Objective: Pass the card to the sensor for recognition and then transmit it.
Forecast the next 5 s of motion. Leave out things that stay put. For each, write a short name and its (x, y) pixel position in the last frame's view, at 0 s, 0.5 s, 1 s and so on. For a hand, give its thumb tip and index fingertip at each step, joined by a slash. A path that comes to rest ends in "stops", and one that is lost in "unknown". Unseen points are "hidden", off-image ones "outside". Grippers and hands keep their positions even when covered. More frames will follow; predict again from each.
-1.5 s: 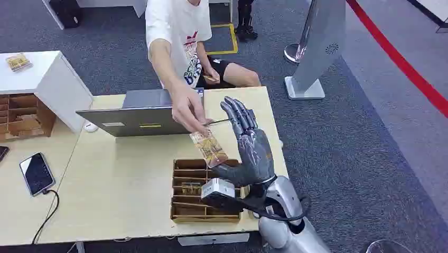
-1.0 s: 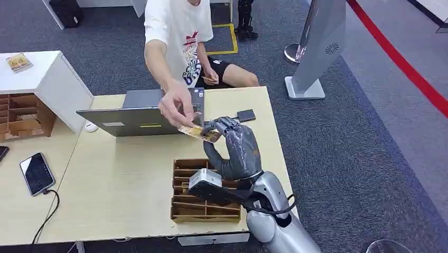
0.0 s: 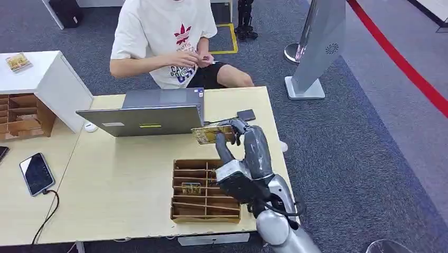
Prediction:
yellow printed card: (213, 134) (242, 155) (271, 176) (280, 185) (279, 186) (279, 193) (279, 195) (277, 194) (272, 190) (271, 187) (271, 186)
yellow printed card: (205, 60) (207, 120) (209, 180) (218, 206) (221, 208) (222, 208) (222, 208) (222, 208) (222, 207) (220, 204) (220, 202)
grey robot hand: (220, 136)/(218, 126) (248, 156)/(249, 148) (276, 176)/(280, 170) (285, 185)/(290, 178) (283, 187)/(287, 180) (282, 192)/(286, 186) (282, 194)/(285, 187) (280, 193)/(283, 186) (276, 189)/(280, 183) (274, 186)/(278, 180) (275, 186)/(278, 179)
human hand on the left: (197, 55)/(200, 61) (201, 117)/(202, 124) (204, 178)/(204, 187) (213, 208)/(213, 217) (211, 201)/(213, 211) (186, 177)/(189, 187) (186, 185)/(189, 194) (182, 192)/(184, 200) (163, 194)/(162, 207) (168, 177)/(168, 193) (157, 169)/(155, 192)
human hand on the right: (203, 58)/(203, 65) (207, 58)/(207, 66) (211, 57)/(211, 66) (209, 56)/(209, 65) (207, 58)/(207, 67) (206, 60)/(206, 68) (206, 61)/(204, 68) (209, 64)/(208, 70) (223, 82)/(228, 89) (224, 132)/(236, 149) (226, 149)/(243, 170)

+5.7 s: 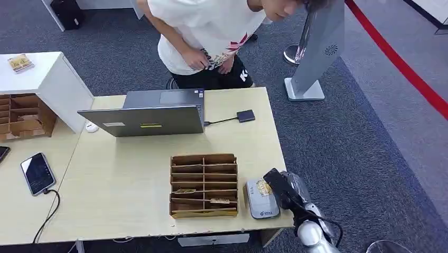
yellow printed card: (272, 187) (274, 187) (276, 188) (279, 191) (289, 183) (305, 166) (320, 150) (323, 145) (298, 143) (279, 140) (258, 126)
yellow printed card: (185, 191) (185, 191) (185, 191) (181, 188) (179, 185) stops
brown cardboard divider box: (204, 185) (204, 185) (204, 185) (197, 185) (193, 185) stops
light grey card reader: (262, 198) (262, 198) (262, 198) (252, 201) (246, 203) (248, 201) (250, 200) (257, 189) stops
grey robot hand: (276, 186)/(279, 180) (277, 187)/(281, 180) (280, 187)/(283, 181) (282, 190)/(285, 183) (293, 182)/(297, 176) (311, 168)/(315, 163) (329, 154)/(333, 149) (338, 150)/(341, 146) (313, 147)/(317, 141) (293, 142)/(297, 135) (271, 127)/(273, 118)
human hand on the left: (206, 61)/(209, 66) (212, 85)/(217, 89) (207, 86)/(213, 89) (211, 84)/(218, 87) (224, 102)/(227, 109) (245, 135)/(241, 148) (265, 167)/(255, 187) (259, 159)/(255, 177) (239, 181)/(236, 189) (231, 180)/(227, 190) (229, 131)/(223, 155)
human hand on the right: (221, 66)/(220, 73) (218, 78)/(216, 85) (211, 83)/(212, 89) (212, 81)/(216, 88) (215, 81)/(221, 87) (220, 83)/(226, 88) (225, 85)/(232, 89) (221, 85)/(228, 89) stops

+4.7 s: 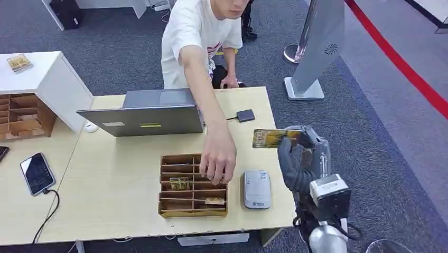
yellow printed card: (272, 138) (249, 118) (232, 103) (217, 92) (203, 81) (194, 74) hidden hidden hidden hidden hidden
grey robot hand: (286, 140)/(290, 132) (261, 118)/(262, 108) (240, 104)/(240, 94) (217, 136)/(218, 104) (194, 168)/(195, 115) (182, 190)/(184, 136) (187, 199)/(188, 175) (193, 213)/(188, 199) (201, 206)/(199, 197) (205, 208)/(201, 194) (202, 216)/(192, 195)
human hand on the left: (230, 174)/(225, 183) (227, 102)/(221, 136) (218, 100)/(222, 112) (208, 89)/(210, 98) (198, 77)/(199, 84) (177, 76)/(176, 82) (139, 90)/(136, 96) (117, 98)/(112, 105) stops
human hand on the right: (222, 86)/(230, 90) (220, 85)/(227, 89) (218, 85)/(225, 90) (213, 80)/(218, 85) (207, 76)/(211, 80) (208, 73)/(212, 78) (219, 75)/(224, 81) (227, 75)/(233, 81) (234, 67)/(241, 72) (244, 70)/(252, 77) (253, 86)/(261, 94)

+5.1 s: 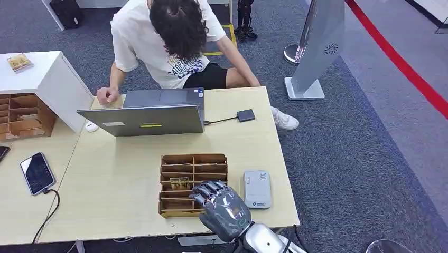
yellow printed card: hidden hidden hidden hidden hidden hidden hidden hidden hidden (226, 68) (187, 52)
yellow printed card: hidden hidden hidden (215, 202) hidden hidden hidden hidden (223, 208) (238, 227) (250, 242)
grey robot hand: (202, 216)/(191, 196) (203, 213)/(192, 194) (206, 211)/(196, 194) (210, 209)/(203, 195) (213, 207)/(208, 194) (215, 205)/(211, 194) (220, 203)/(216, 193) (226, 201)/(223, 192) (231, 200)/(229, 191) (247, 218)/(236, 211) (253, 244)/(244, 236)
human hand on the left: (115, 96)/(109, 103) (115, 96)/(109, 103) (115, 97)/(109, 104) (116, 99)/(110, 105) (129, 89)/(125, 95) (150, 71)/(147, 76) (180, 70)/(179, 75) (213, 73)/(213, 79) (245, 75)/(247, 82) (229, 66)/(231, 74) (186, 48)/(188, 55)
human hand on the right: (253, 87)/(260, 96) (255, 93)/(263, 103) (263, 104)/(271, 114) (265, 107)/(274, 117) (262, 101)/(271, 111) (259, 92)/(267, 103) (241, 83)/(247, 93) (218, 74)/(222, 82) (196, 64)/(197, 72) (198, 69)/(201, 76) (215, 84)/(223, 89)

